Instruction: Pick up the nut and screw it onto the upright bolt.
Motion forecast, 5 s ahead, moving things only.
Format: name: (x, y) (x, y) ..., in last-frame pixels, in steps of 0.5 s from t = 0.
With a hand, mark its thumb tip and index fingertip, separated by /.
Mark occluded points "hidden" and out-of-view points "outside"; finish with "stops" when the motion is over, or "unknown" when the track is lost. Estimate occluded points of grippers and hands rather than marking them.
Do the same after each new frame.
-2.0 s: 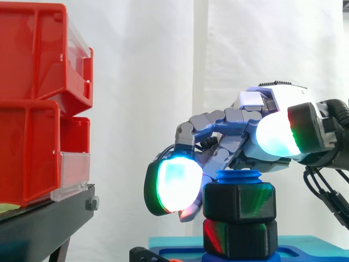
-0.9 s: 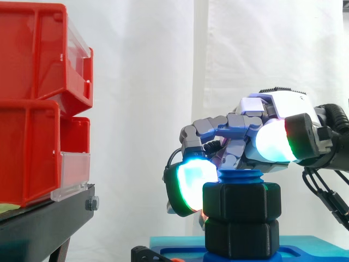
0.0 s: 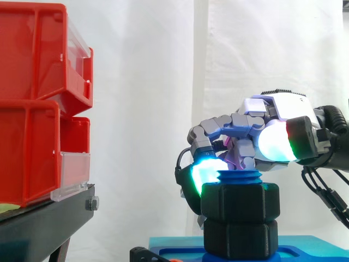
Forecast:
robot hand with glowing fingertips: (272, 143)/(218, 198) (282, 138)/(208, 192) (291, 134)/(198, 187) (301, 129)/(188, 181) (296, 128)/(182, 169) (293, 160)/(178, 174) (293, 192)/(176, 187) (294, 209)/(177, 199) (296, 226)/(180, 212) (295, 227)/(187, 217) (295, 224)/(197, 221)

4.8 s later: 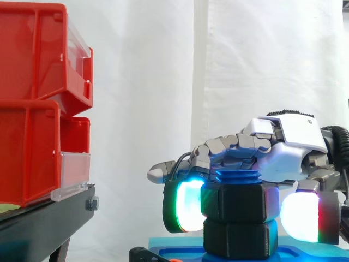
robot hand with glowing fingertips: (295, 225)/(196, 221) (296, 224)/(197, 221) (296, 224)/(197, 222) (297, 221)/(193, 221) (298, 217)/(187, 220) (299, 214)/(182, 219) (299, 213)/(178, 215) (297, 194)/(175, 194) (294, 147)/(174, 145) (300, 81)/(187, 96) (340, 37)/(264, 62)

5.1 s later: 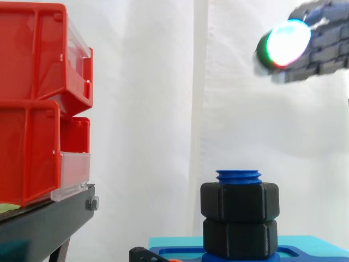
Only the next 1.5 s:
robot hand with glowing fingertips: (348, 30)/(283, 56) (348, 57)/(313, 65) (348, 57)/(313, 60) (348, 57)/(313, 60)

